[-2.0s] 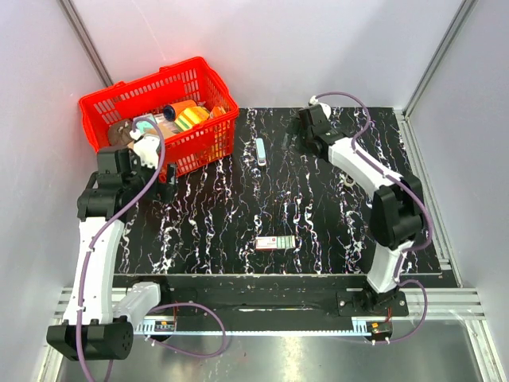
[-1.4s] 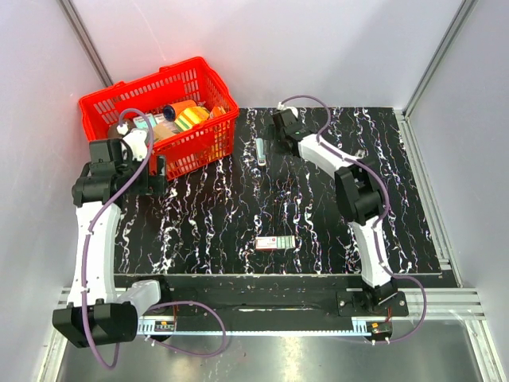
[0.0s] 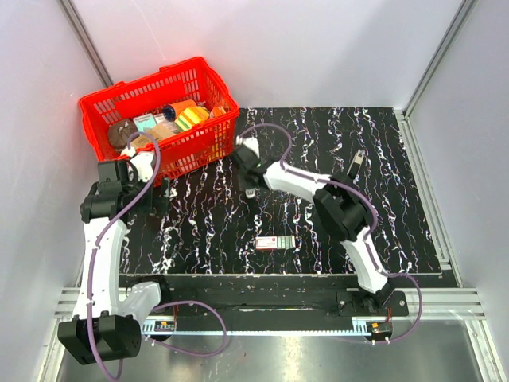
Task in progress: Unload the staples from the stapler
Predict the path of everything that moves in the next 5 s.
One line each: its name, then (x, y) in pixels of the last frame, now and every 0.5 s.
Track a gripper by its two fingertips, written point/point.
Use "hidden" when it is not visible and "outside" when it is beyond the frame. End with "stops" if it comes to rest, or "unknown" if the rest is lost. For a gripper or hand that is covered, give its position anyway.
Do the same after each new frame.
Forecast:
light blue stapler: (249, 184) (224, 207) (214, 193) (208, 199) (210, 200) (220, 216) (218, 217) (210, 211) (209, 211) (212, 215) (215, 218)
left gripper: (163, 216)/(146, 213) (172, 223)/(157, 220) (188, 229)/(175, 223) (199, 225)/(191, 220) (198, 223)/(189, 223) (193, 221)/(181, 225) (195, 224)/(181, 229) (200, 228)/(184, 234) (198, 222)/(182, 228) (206, 219)/(194, 224) (211, 220)/(200, 224)
right gripper: (243, 186)/(254, 185) (220, 204)/(227, 213) (213, 193)/(217, 204) (208, 200)/(213, 211) (208, 202)/(213, 212) (220, 217)/(222, 228) (219, 218)/(221, 229) (211, 212)/(214, 223) (210, 212)/(212, 223) (213, 215)/(216, 226) (217, 216)/(219, 228)

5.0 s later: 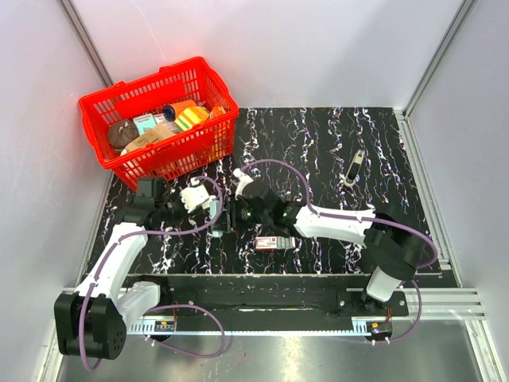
light blue stapler: (216, 218) (222, 220) (228, 207) (233, 200) (222, 211) stops
beige and black stapler: (355, 168) (355, 168) (355, 168) (355, 168) (355, 168) (355, 168) (355, 168) (355, 168) (353, 168) (309, 177) (270, 181)
left gripper: (212, 220)/(200, 224) (219, 219)/(214, 225) (205, 217)/(196, 223) (190, 213)/(178, 218) (183, 208)/(170, 212) (176, 205)/(163, 208) (171, 202)/(158, 204) (173, 203)/(160, 205) (171, 215)/(158, 217) (198, 211)/(185, 215) (227, 210)/(212, 215)
right gripper: (217, 216)/(220, 228) (225, 217)/(230, 229) (229, 205)/(236, 214) (233, 197)/(242, 203) (215, 212)/(230, 211) (242, 194)/(262, 193) (312, 159)/(331, 165) (339, 164)/(358, 169) (346, 166)/(358, 169) (306, 176)/(315, 182) (270, 182)/(276, 190)

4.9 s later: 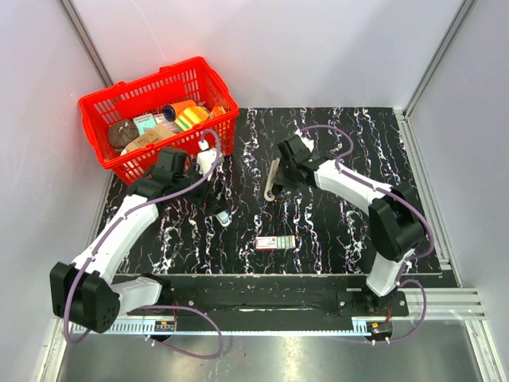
beige and black stapler: (273, 180) (253, 185) (250, 185) (253, 183) (258, 184) (264, 190) (270, 195) (287, 180) (303, 180) (310, 183) (312, 183)
left gripper: (225, 209)/(210, 214) (237, 215)/(223, 220) (246, 209)/(232, 213) (244, 203)/(231, 207) (247, 199)/(235, 204) (257, 198)/(249, 203) (266, 197)/(261, 202) (259, 197)/(249, 202) (239, 195)/(226, 200) (206, 194)/(190, 198) (191, 197)/(173, 200)
right gripper: (273, 181)/(279, 189) (255, 187)/(260, 196) (251, 191)/(256, 200) (254, 194)/(260, 203) (260, 198)/(265, 209) (270, 204)/(274, 217) (279, 209)/(282, 224) (291, 184)/(296, 196) (299, 182)/(309, 184) (301, 183)/(316, 184) (272, 173)/(286, 178)

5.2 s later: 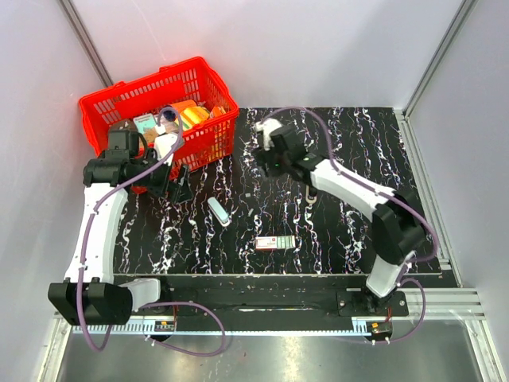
left gripper: (188, 198)/(171, 201) (185, 198)/(167, 201) (182, 199)/(164, 202) (179, 199)/(162, 203) (178, 201)/(161, 206) (178, 205)/(162, 210) (179, 208)/(163, 213) stops
right gripper: (258, 169)/(271, 176) (248, 177)/(259, 184) (246, 186)/(255, 191) (245, 194)/(251, 197) (248, 196)/(254, 198) (260, 215)/(266, 217) (275, 241)/(281, 243) stops

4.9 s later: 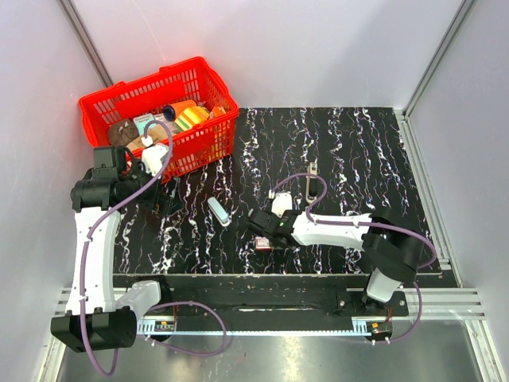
left gripper: (180, 208)/(164, 214) (180, 209)/(164, 214) (181, 210)/(165, 215) (184, 212)/(168, 217) (185, 212)/(169, 217) (192, 213)/(176, 219) (203, 212)/(188, 217) stops
right gripper: (272, 243)/(278, 244) (271, 243)/(277, 244) (272, 241)/(278, 242) (256, 215)/(269, 216) (245, 210)/(261, 211) (245, 210)/(259, 211) (252, 210)/(262, 211) (251, 215)/(258, 215) (248, 215)/(255, 216) (249, 214)/(255, 215) (262, 212)/(272, 213)

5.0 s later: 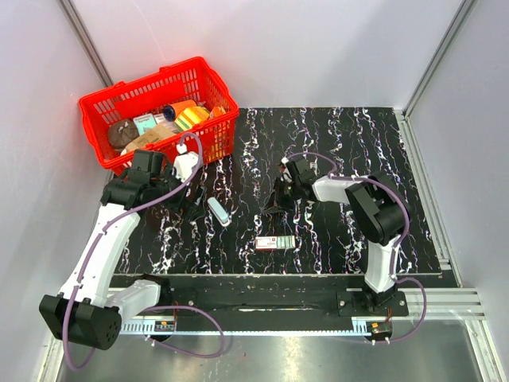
left gripper: (203, 216)/(188, 220) (202, 216)/(188, 220) (210, 215)/(196, 219) (241, 212)/(229, 216) (262, 216)/(252, 216) (267, 218)/(258, 218) (269, 221)/(261, 221) (270, 216)/(262, 216) (270, 209)/(261, 210) (268, 208)/(259, 209) (265, 210)/(258, 211)
right gripper: (263, 212)/(273, 213) (264, 211)/(274, 212) (266, 208)/(277, 211) (282, 210)/(293, 215) (302, 222)/(313, 227) (309, 224)/(319, 229) stops

